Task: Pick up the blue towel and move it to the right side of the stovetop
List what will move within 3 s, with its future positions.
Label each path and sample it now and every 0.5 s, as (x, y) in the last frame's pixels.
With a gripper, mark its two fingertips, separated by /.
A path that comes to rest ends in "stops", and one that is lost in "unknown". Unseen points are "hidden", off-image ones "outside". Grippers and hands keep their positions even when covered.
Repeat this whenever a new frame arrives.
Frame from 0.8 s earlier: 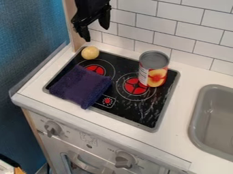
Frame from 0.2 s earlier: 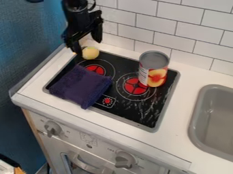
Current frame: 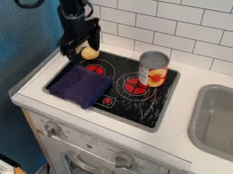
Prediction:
dark blue towel: (80, 86) (80, 86) (80, 86) (98, 95) (116, 103) (130, 109) (138, 111)
black robot gripper: (76, 64)/(96, 50) (70, 83)/(90, 71) (68, 97)/(87, 83) (85, 103)/(107, 92) (103, 110)/(126, 102) (118, 115)/(143, 108) (128, 115)/(155, 109)

